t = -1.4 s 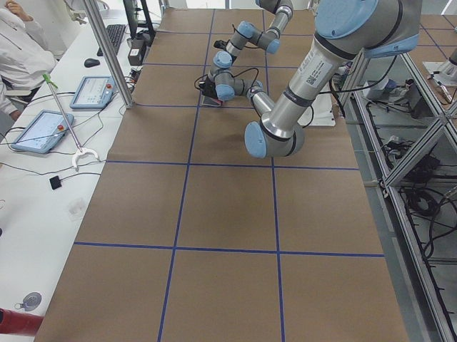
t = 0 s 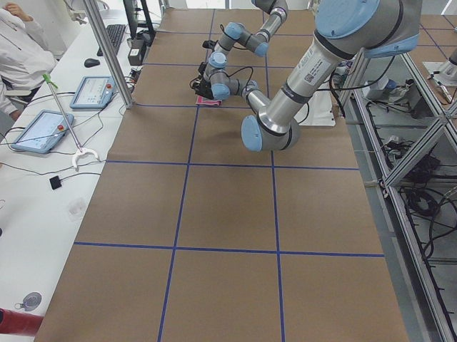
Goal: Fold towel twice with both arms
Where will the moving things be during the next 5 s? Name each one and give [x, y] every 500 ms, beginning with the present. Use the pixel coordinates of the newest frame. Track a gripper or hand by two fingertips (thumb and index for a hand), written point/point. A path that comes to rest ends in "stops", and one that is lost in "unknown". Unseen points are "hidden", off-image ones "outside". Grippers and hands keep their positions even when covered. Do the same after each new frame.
hand on the left: outside outside outside outside outside [3, 51]/[10, 55] [17, 51]/[24, 56] [43, 51]/[49, 58] [46, 52]/[52, 60] [36, 54]/[43, 63] [31, 55]/[39, 64]
hand on the right: [7, 10]/[4, 6] [10, 12]/[7, 8] [13, 14]/[11, 9] [16, 16]/[14, 10] outside outside outside [44, 48]/[39, 51] [54, 38]/[54, 42] [70, 23]/[76, 26] [78, 16]/[87, 19]
robot's left gripper: [209, 98]/[197, 94] [213, 94]/[199, 85] [218, 101]/[212, 89] [212, 127]/[215, 115] [193, 161]/[201, 148] [187, 196]/[197, 178] [198, 221]/[205, 200] [198, 233]/[205, 209] [199, 236]/[205, 211] stops
robot's right gripper: [200, 80]/[208, 80] [202, 80]/[211, 77] [205, 71]/[208, 64] [202, 53]/[201, 46] [201, 31]/[198, 24] [206, 10]/[205, 4] [212, 5]/outside stops

